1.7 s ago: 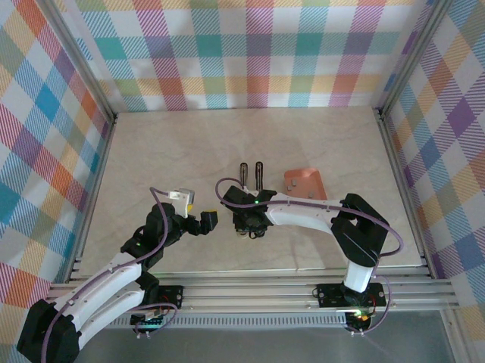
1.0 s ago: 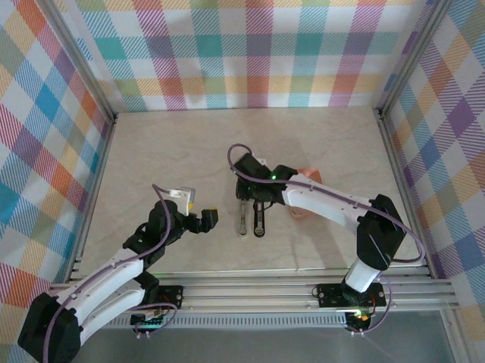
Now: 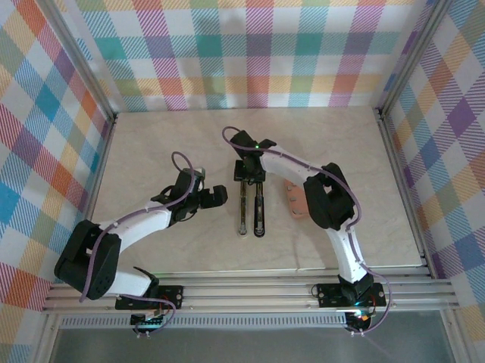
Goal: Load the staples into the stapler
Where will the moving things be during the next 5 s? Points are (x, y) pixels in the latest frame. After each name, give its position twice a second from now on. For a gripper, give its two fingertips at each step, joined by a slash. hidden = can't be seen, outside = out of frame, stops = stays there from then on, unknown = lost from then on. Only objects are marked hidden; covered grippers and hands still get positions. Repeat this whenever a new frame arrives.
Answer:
beige and black stapler: (243, 200) (242, 201) (242, 202) (240, 203) (234, 207) (228, 212) (226, 213) stops
robot's left gripper: (198, 197)/(222, 193) (197, 198)/(221, 194) (193, 198)/(216, 192) (184, 191)/(206, 183) (162, 176)/(188, 173) (174, 179)/(196, 176) (171, 191)/(186, 181) (179, 187)/(190, 178) (184, 187)/(193, 180) (188, 187)/(197, 182) (191, 186)/(198, 183)
robot's right gripper: (240, 178)/(251, 179) (237, 177)/(248, 178) (239, 179)/(245, 179) (226, 180)/(231, 179) (213, 185)/(217, 183) (204, 196)/(207, 192) (202, 196)/(205, 193) (202, 197)/(205, 193) (199, 196)/(202, 192) stops

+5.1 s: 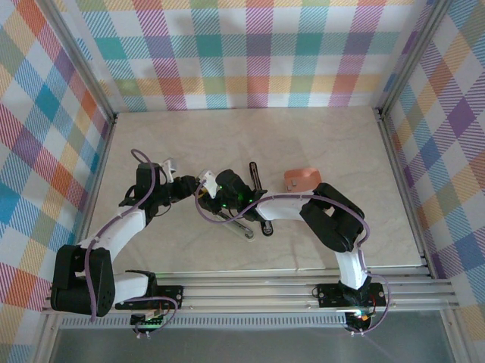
beige and black stapler: (225, 216) (219, 220) (212, 223) (205, 225) (204, 226) (204, 227) (205, 228) (205, 229) (207, 231) stops
robot's left gripper: (192, 186)/(198, 183) (185, 189)/(192, 187) (182, 190)/(189, 189) (177, 190)/(185, 191) (178, 194)/(187, 196) (186, 200)/(195, 204) (186, 200)/(195, 205) (191, 202)/(200, 207) (205, 212)/(214, 218) (208, 210)/(219, 226) (216, 217)/(214, 238)
robot's right gripper: (198, 198)/(200, 194) (195, 194)/(204, 185) (223, 208)/(233, 207) (223, 228)/(233, 231) (220, 235)/(230, 240) (220, 235)/(226, 239) (221, 239)/(228, 243) (223, 241)/(227, 244) stops

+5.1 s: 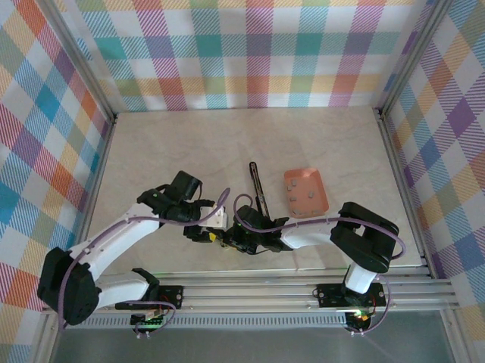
beige and black stapler: (207, 233) (207, 233) (207, 233) (207, 233) (207, 233) (207, 233) (207, 233) (208, 233) (208, 233) (209, 228) (209, 215)
robot's left gripper: (217, 216)/(214, 236) (221, 225)/(217, 239) (222, 229)/(219, 235) (222, 228)/(218, 239) (214, 209)/(216, 226) (207, 203)/(213, 219) (204, 192)/(219, 202) (196, 213)/(218, 210) (193, 234)/(210, 219) (200, 241)/(211, 225) (210, 237)/(214, 231)
robot's right gripper: (225, 241)/(229, 242) (225, 241)/(228, 243) (228, 240)/(234, 243) (235, 241)/(243, 244) (223, 234)/(232, 239) (220, 236)/(226, 240) (220, 238)/(226, 241) (221, 238)/(229, 243) (232, 234)/(242, 238) (234, 235)/(244, 238) (238, 236)/(248, 239)

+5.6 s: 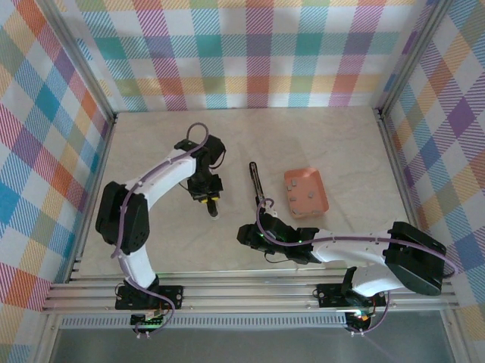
beige and black stapler: (210, 200) (205, 193) stops
black stapler: (261, 200) (261, 200) (261, 200) (261, 200) (261, 200) (261, 200) (261, 200) (260, 202) (260, 208) (259, 214) (255, 221)
robot's left gripper: (208, 200)/(212, 199) (203, 192)/(207, 192) (200, 195)/(206, 195) (193, 191)/(211, 190) (182, 208)/(208, 198) (187, 218)/(210, 206) (183, 227)/(203, 212) (187, 225)/(206, 210) (187, 225)/(206, 211) (185, 205)/(205, 198) (192, 204)/(206, 200)
robot's right gripper: (239, 234)/(250, 237) (241, 235)/(251, 238) (242, 234)/(253, 237) (238, 228)/(250, 231) (261, 217)/(275, 220) (257, 200)/(272, 199) (254, 186)/(268, 185) (251, 178)/(262, 176) (250, 177)/(255, 176) (236, 191)/(239, 188) (226, 216)/(227, 211)

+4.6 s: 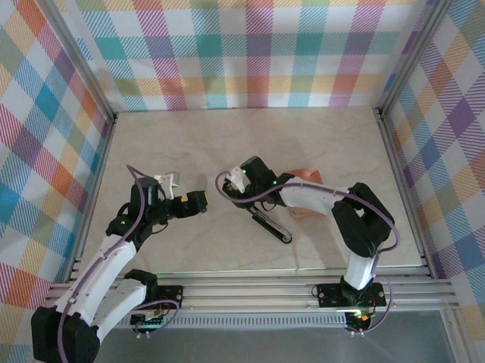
black stapler: (259, 216) (254, 221) (251, 226) (250, 228) (250, 228) (250, 231) (249, 232) (249, 233) (242, 233) (230, 233) (225, 236)
robot's left gripper: (187, 201)/(206, 197) (194, 206)/(207, 201) (188, 187)/(203, 191) (182, 190)/(198, 204) (200, 209)/(208, 228) (207, 214)/(212, 233) (214, 219)/(216, 235) (216, 222)/(217, 235) (212, 227)/(212, 233) (200, 225)/(201, 230) (199, 229)/(199, 235)
robot's right gripper: (234, 198)/(237, 195) (225, 215)/(226, 210) (224, 224)/(224, 219) (224, 225)/(224, 220) (224, 227)/(224, 222) (223, 231)/(223, 225) (223, 233)/(222, 228) (223, 234)/(222, 229) (223, 233)/(224, 220) (244, 223)/(254, 219) (254, 231)/(265, 234)

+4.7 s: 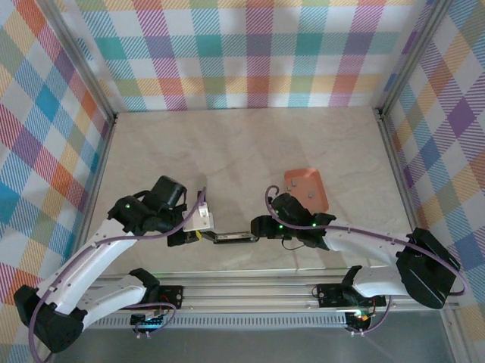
robot's left gripper: (198, 228)/(199, 234) (201, 227)/(201, 232) (203, 227)/(203, 232) (218, 223)/(219, 228) (236, 226)/(237, 231) (241, 226)/(242, 232) (244, 226)/(245, 231) (247, 226)/(248, 233) (250, 232)/(251, 239) (247, 223)/(250, 248) (229, 214)/(242, 237)
robot's right gripper: (252, 227)/(262, 228) (254, 238)/(263, 240) (248, 237)/(254, 239) (246, 236)/(249, 237) (243, 236)/(246, 237) (249, 238)/(254, 241) (264, 235)/(270, 239) (268, 236)/(276, 240) (272, 238)/(280, 241) (273, 239)/(281, 242) (262, 232)/(272, 235)

